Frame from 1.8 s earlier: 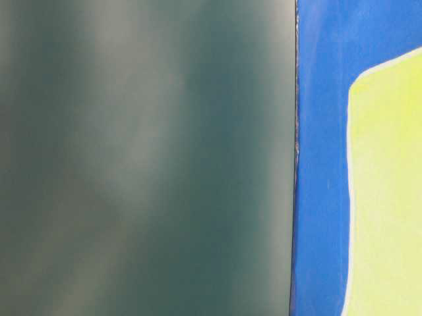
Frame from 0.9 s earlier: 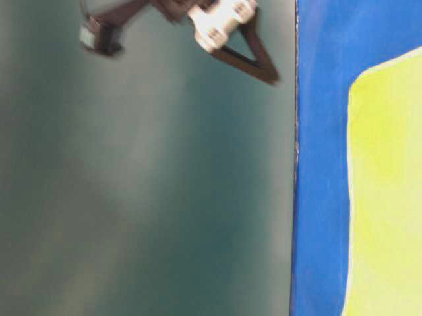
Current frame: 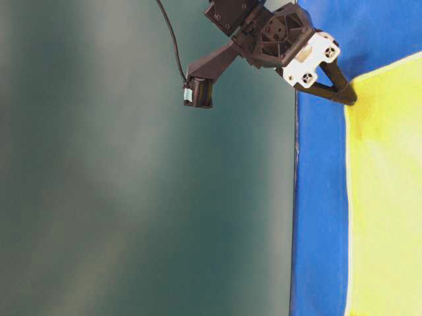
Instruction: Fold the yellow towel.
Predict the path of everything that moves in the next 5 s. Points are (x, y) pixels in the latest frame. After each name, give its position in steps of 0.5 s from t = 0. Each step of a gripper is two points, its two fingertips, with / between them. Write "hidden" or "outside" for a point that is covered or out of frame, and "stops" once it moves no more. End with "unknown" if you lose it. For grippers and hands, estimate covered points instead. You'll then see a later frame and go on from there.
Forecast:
yellow towel: (386, 192) (382, 191) (379, 189) (396, 176) (418, 160) (419, 158) (419, 158) (420, 159) (421, 167) (420, 178) (412, 187)
right gripper: (354, 102)/(353, 99) (345, 98)/(344, 96) (336, 94)/(335, 92) (378, 79)/(376, 76) (421, 57)/(421, 54) (421, 55)/(421, 52) (400, 61)/(396, 61) (389, 68)/(382, 69) (421, 74)/(421, 72) (421, 77)/(421, 75) (419, 68)/(418, 65)

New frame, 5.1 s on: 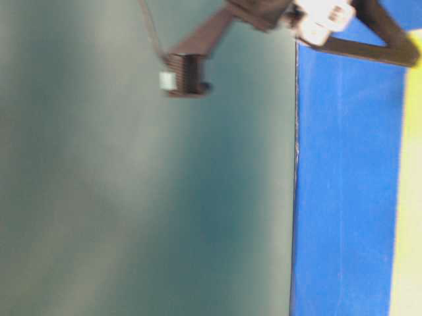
yellow towel: (409, 188) (349, 171) (338, 173) (333, 122) (327, 70) (327, 33) (347, 63) (368, 93) (374, 116) (376, 124) (378, 124)
right gripper: (418, 63)/(417, 60) (285, 57)/(286, 53) (263, 70)/(263, 66) (244, 62)/(244, 59) (226, 54)/(225, 51) (216, 54)/(215, 51) (243, 87)/(242, 84) (270, 120)/(269, 117) (282, 138)/(281, 135) (278, 146)/(276, 143) (255, 144)/(251, 142)
left gripper: outside outside outside outside outside (252, 8)/(263, 9) (312, 52)/(323, 56) (371, 97)/(384, 103) (406, 111)/(416, 131) (366, 129)/(398, 151) (289, 168)/(322, 186)

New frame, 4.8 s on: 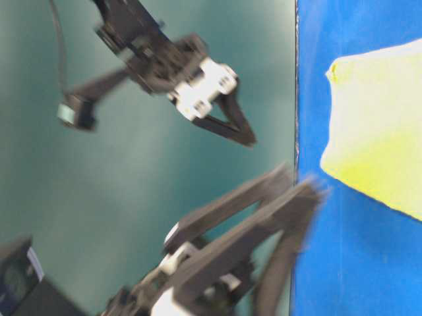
yellow towel: (378, 124) (378, 124) (378, 124) (378, 124) (378, 124) (378, 125) (378, 126) (368, 125) (359, 124) (362, 123) (380, 121)
right gripper: (255, 144)/(251, 142) outside outside (228, 31)/(225, 28) (285, 56)/(282, 54) (326, 75)/(324, 73) (340, 84)/(339, 82) (316, 86)/(315, 84) (291, 88)/(291, 85) (299, 81)/(299, 77) (344, 61)/(344, 58)
left gripper: (289, 168)/(322, 186) outside outside (214, 283)/(224, 290) (264, 218)/(271, 222) (309, 173)/(313, 175) (333, 159)/(337, 162) (313, 163)/(317, 166) (292, 167)/(296, 170) (306, 173)/(311, 176) (360, 181)/(366, 185)

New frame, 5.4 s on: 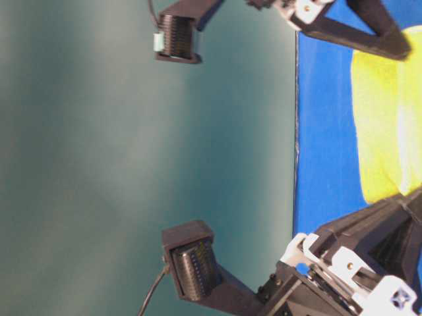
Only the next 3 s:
right gripper: (407, 57)/(408, 53) (417, 53)/(415, 50) (409, 51)/(394, 55) (281, 29)/(271, 40) outside outside outside
left gripper: (421, 188)/(421, 193) (413, 207)/(421, 213) (396, 207)/(421, 220) (264, 259)/(288, 284) outside outside outside

